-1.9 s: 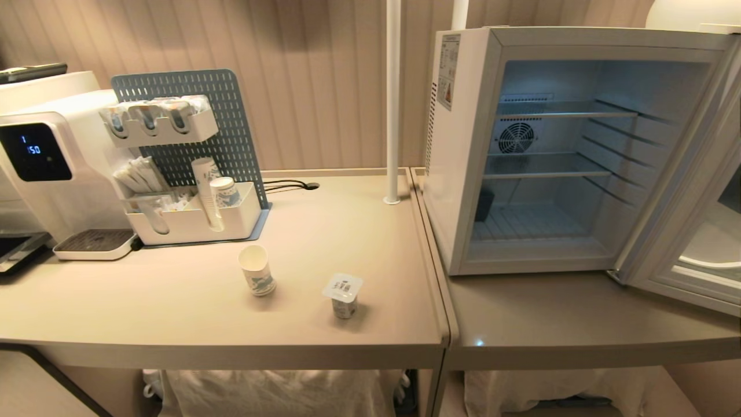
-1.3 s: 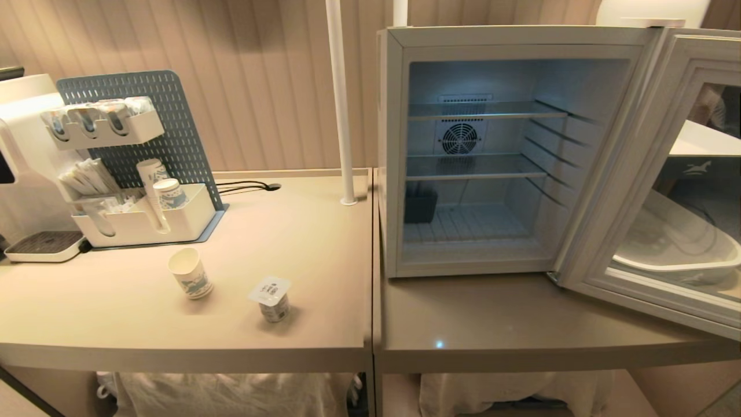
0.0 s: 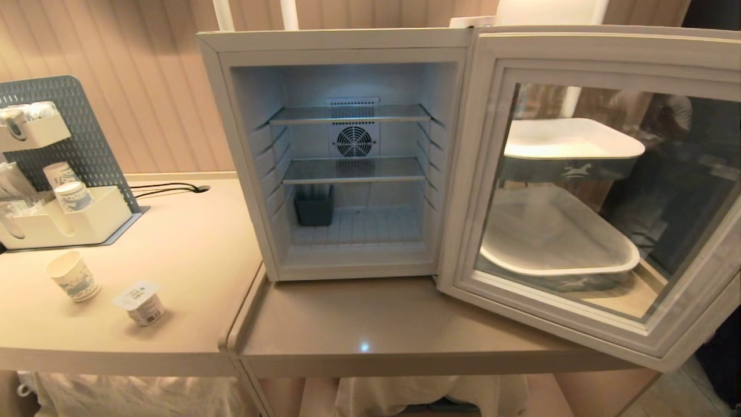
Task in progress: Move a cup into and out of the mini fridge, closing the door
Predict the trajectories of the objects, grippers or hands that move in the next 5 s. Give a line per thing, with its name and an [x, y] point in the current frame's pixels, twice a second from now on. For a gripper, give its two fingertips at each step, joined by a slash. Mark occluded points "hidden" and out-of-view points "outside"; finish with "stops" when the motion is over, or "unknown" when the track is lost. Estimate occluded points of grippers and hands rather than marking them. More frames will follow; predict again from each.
mini fridge door with glass window: [592, 189] [564, 190] [562, 191] [562, 191] [563, 191] [563, 191] [563, 206] [557, 217] [547, 227] [507, 231] [352, 216]
robot's right gripper: outside outside outside outside outside outside [726, 186]/[725, 187] [724, 240]/[722, 240] outside [549, 236]/[549, 236] [435, 233]/[436, 233]

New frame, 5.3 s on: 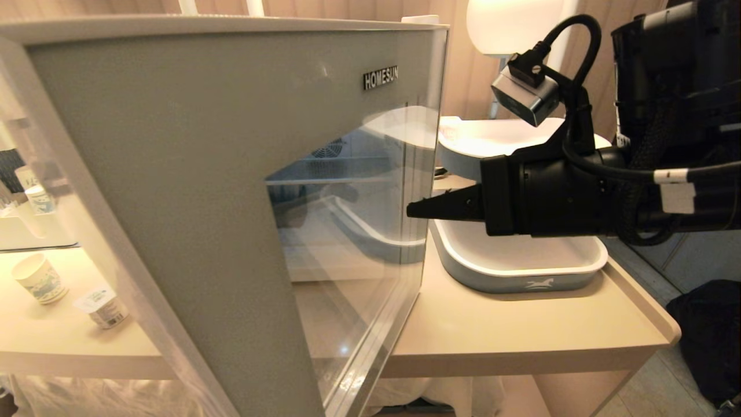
mini fridge door with glass window: [269, 209] [275, 197] [300, 169] [299, 169] [298, 169] [298, 169] [298, 169] [297, 170] [313, 170] [361, 166] [413, 155]
robot's right gripper: [412, 222]/[413, 222] [374, 157]/[375, 158] [352, 203]/[354, 203] [374, 232]/[375, 232] [582, 160]/[584, 160] outside outside outside outside stops

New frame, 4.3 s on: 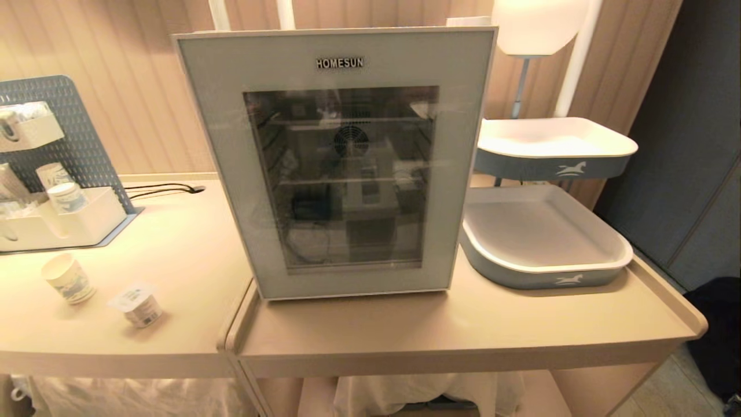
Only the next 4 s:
mini fridge door with glass window: [344, 169] [396, 159] [448, 149] [498, 147] [548, 146] [595, 146] [640, 146] [671, 147] [698, 148]

